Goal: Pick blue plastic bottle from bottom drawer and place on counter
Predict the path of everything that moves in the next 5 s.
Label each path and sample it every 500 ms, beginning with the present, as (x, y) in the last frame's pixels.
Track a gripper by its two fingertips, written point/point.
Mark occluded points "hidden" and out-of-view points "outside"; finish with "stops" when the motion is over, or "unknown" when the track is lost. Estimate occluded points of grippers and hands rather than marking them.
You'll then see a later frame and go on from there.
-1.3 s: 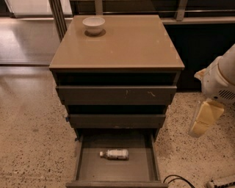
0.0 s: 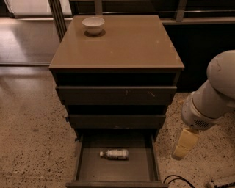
robot gripper: (176, 158)/(181, 102) (172, 165)/(176, 112) (167, 172)/(172, 123) (163, 178)/(167, 131) (157, 180)/(162, 137) (150, 182)/(156, 143) (143, 184)/(149, 147) (135, 186)/(141, 151) (127, 187)/(133, 154) (125, 187)/(132, 154) (123, 186)/(131, 154)

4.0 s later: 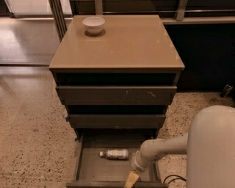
clear plastic bottle with white cap: (115, 154) (115, 154) (115, 154) (115, 154) (115, 154) (115, 154) (113, 155) (111, 156) (110, 158) stops
robot gripper: (127, 187)/(133, 154) (125, 187)/(132, 154) (123, 186)/(131, 154) (120, 177)/(126, 148) (116, 174)/(123, 147) (112, 173)/(119, 148) (110, 172)/(118, 147) (109, 171)/(117, 147) (110, 166)/(113, 153) (110, 165)/(113, 154) (110, 164)/(113, 153)

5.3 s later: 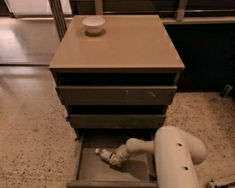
clear plastic bottle with white cap: (109, 157) (110, 152) (108, 145) (106, 142) (105, 140) (105, 140) (104, 139) (104, 126) (105, 110) (105, 109) (101, 103)
robot gripper: (111, 163)/(113, 153) (111, 158)/(113, 148) (110, 152)/(112, 141) (109, 148)/(110, 137) (108, 147)/(109, 135) (108, 147)/(109, 135) (108, 146)/(109, 133) (109, 133)/(109, 119) (111, 116)/(110, 102) (111, 116)/(110, 102) (109, 110)/(107, 94)

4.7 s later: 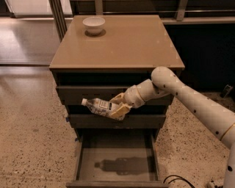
clear plastic bottle with white cap: (104, 109) (100, 99) (95, 86) (89, 71) (84, 56) (81, 55) (83, 51) (84, 49) (82, 51) stops
robot gripper: (111, 116)/(109, 101) (108, 107)/(106, 91) (104, 94)/(101, 77) (100, 79)/(95, 62) (96, 64)/(90, 47) (92, 62)/(86, 46) (92, 58)/(87, 44) (92, 56)/(88, 42) (90, 57)/(86, 43) stops

